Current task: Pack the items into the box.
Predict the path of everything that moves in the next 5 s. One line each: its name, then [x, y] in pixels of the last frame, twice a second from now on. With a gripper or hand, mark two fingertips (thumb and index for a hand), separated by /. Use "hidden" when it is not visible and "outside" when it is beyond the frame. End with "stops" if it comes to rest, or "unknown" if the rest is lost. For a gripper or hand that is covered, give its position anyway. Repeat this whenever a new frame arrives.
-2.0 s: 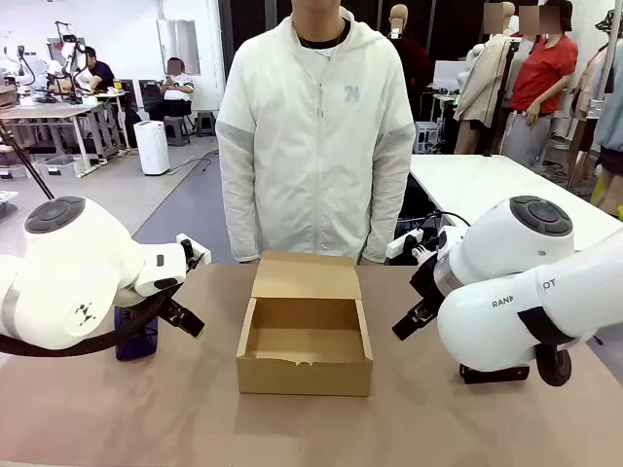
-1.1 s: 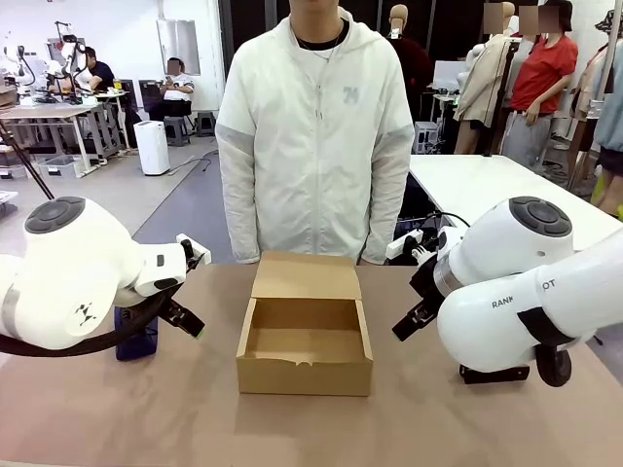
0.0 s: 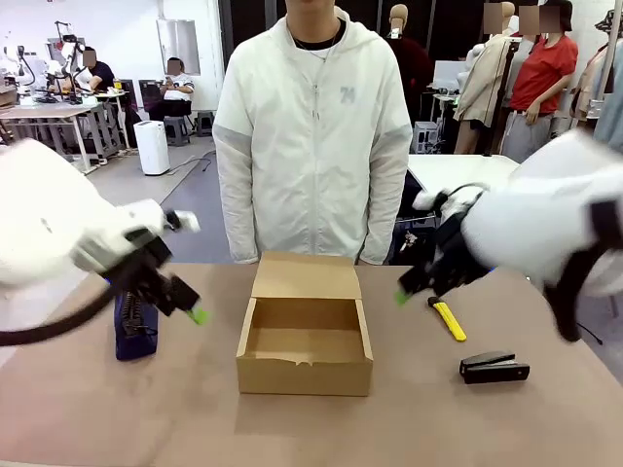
hand on the left: [257, 277]/[251, 288] [257, 277]/[251, 288] [256, 277]/[250, 288] [253, 277]/[247, 287] [245, 277]/[239, 288] [233, 278]/[227, 289] [233, 278]/[227, 289] [238, 278]/[232, 288] [243, 274]/[236, 284] [245, 269]/[239, 280] [248, 268]/[242, 278]
hand on the right: [358, 276]/[363, 287] [358, 276]/[362, 286] [363, 265]/[368, 276] [379, 249]/[390, 262] [401, 269]/[431, 285] [399, 268]/[429, 282] [400, 266]/[429, 279] [397, 265]/[425, 278] [385, 260]/[401, 270] [375, 262]/[379, 267] [373, 265]/[379, 273]
robot's left gripper: [203, 326]/[174, 314] [77, 212]/[63, 245] outside [5, 213]/[1, 257] stops
robot's right gripper: [432, 300]/[397, 308] [540, 253]/[516, 217] outside [621, 272]/[608, 223] outside/[613, 224] outside/[614, 224] [542, 259]/[504, 231] [517, 266]/[473, 266] [508, 277]/[467, 277] [482, 311]/[447, 316] [478, 311]/[442, 314]

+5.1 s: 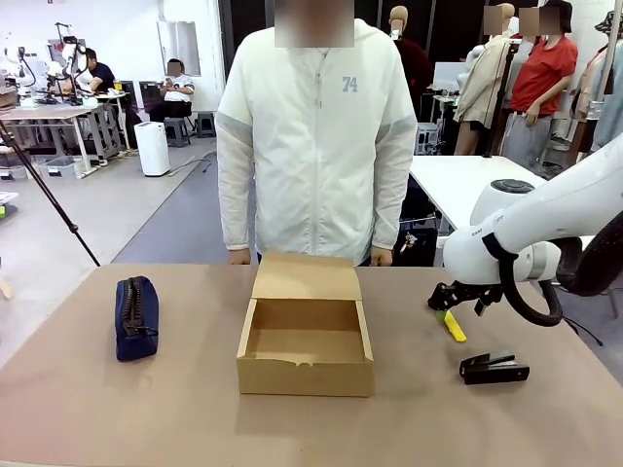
yellow utility knife: [447, 318] [447, 318] [447, 318] [447, 318] [447, 318] [447, 318] [448, 319] [449, 320] [455, 310] [465, 294] [476, 278]
robot's right gripper: [477, 312]/[442, 316] [472, 316]/[437, 320] [469, 313]/[435, 318] [472, 311]/[438, 316] [469, 315]/[436, 320] [467, 313]/[434, 319] [457, 315]/[439, 318] [453, 316]/[444, 317] [459, 307]/[449, 308] [487, 272]/[476, 274] [487, 275]/[476, 277]

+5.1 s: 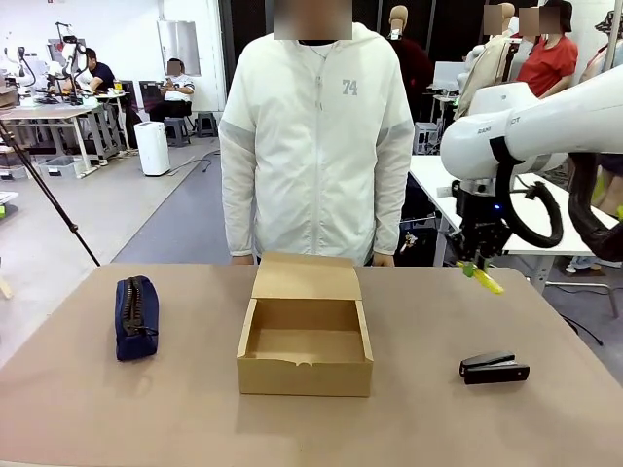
yellow utility knife: [478, 274] [370, 261] [308, 286] [302, 290] [304, 315] [305, 347] [304, 352] [303, 356] stops
hand on the left: [252, 270]/[246, 281] [253, 270]/[247, 281] [252, 270]/[246, 281] [254, 270]/[249, 281] [257, 270]/[251, 281] [259, 270]/[253, 280] [260, 269]/[254, 280] [260, 268]/[254, 279] [261, 268]/[255, 278] [267, 261]/[260, 272] [273, 254]/[265, 267]
robot's right gripper: [480, 271]/[469, 273] [372, 256]/[365, 261] [299, 287]/[296, 295] [300, 288]/[298, 296] [307, 335]/[306, 343] [304, 345]/[301, 355] [304, 328]/[297, 352] [333, 295]/[321, 318] [477, 287]/[457, 278] [595, 310]/[577, 272] [590, 312]/[572, 274]

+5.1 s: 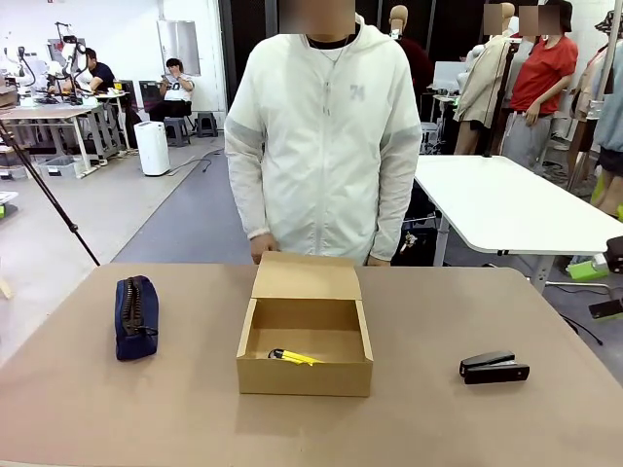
hand on the left: [274, 253]/[266, 266] [245, 253]/[225, 267] [215, 253]/[183, 268] [196, 253]/[157, 268] [194, 252]/[154, 267] [198, 248]/[167, 261] [231, 261]/[214, 272] [257, 271]/[251, 282] [259, 271]/[253, 282] stops
hand on the right: [368, 272]/[374, 281] [363, 272]/[369, 282] [357, 272]/[363, 282] [355, 273]/[360, 283] [355, 274]/[361, 284] [362, 275]/[368, 285] stops
robot's left gripper: [0, 214]/outside [0, 214]/outside [0, 214]/outside [0, 214]/outside [67, 222]/[43, 255] [119, 258]/[78, 254] [122, 258]/[81, 255] [136, 283]/[90, 288] [149, 305]/[104, 315] [152, 318]/[108, 328] [145, 320]/[117, 326]

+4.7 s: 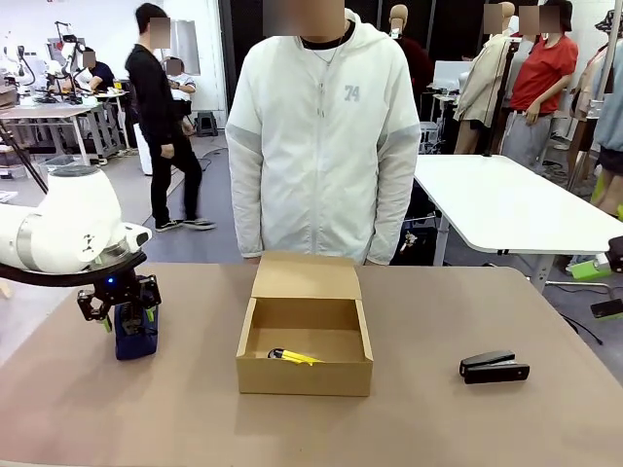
navy blue pencil case: [136, 318] [137, 318] [137, 316] [117, 305] [80, 300] [85, 294] [179, 264] [251, 272] [297, 284] [306, 301] [313, 329]
robot's left gripper: [150, 318]/[109, 327] [141, 321]/[122, 325] [133, 323]/[128, 323] [111, 301]/[106, 301] [50, 308]/[46, 307] [63, 303]/[59, 302] [182, 256]/[180, 254] [271, 271]/[270, 268] [275, 274]/[275, 271] [287, 299]/[286, 296] [296, 329]/[296, 327]

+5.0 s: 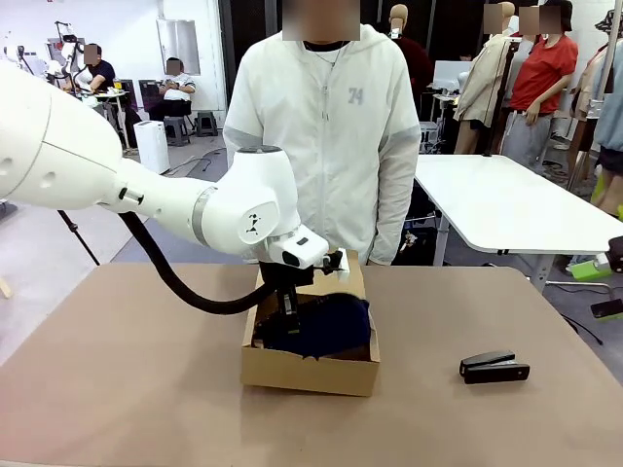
navy blue pencil case: [313, 329] [299, 348] stops
hand on the left: [263, 276]/[257, 287] [262, 276]/[256, 287] [262, 276]/[256, 287] [263, 276]/[257, 287] [264, 276]/[258, 287] [265, 277]/[259, 287] [266, 277]/[260, 288] [264, 278]/[258, 289] [259, 279]/[253, 290] [241, 278]/[236, 289] [237, 278]/[232, 289]
hand on the right: [368, 276]/[374, 286] [365, 274]/[371, 284] [365, 274]/[370, 284] [364, 274]/[370, 284] [366, 274]/[372, 284] [367, 276]/[373, 286] [368, 277]/[374, 287] [360, 249]/[364, 257] [411, 263]/[446, 278] [417, 288]/[455, 309] [418, 285]/[456, 304]
robot's left gripper: [296, 329]/[296, 327] [283, 342]/[283, 339] [286, 346]/[287, 338] [292, 327]/[291, 305] [257, 273]/[247, 259] [105, 244]/[94, 264] [82, 249]/[71, 284] stops
robot's right gripper: [592, 313]/[573, 275] [592, 313]/[573, 275] [592, 313]/[573, 275] [592, 313]/[573, 275] [592, 313]/[573, 275] [592, 313]/[573, 275] [592, 313]/[573, 275] [592, 313]/[573, 275] [592, 313]/[573, 275] [592, 313]/[573, 275] [583, 319]/[559, 286]

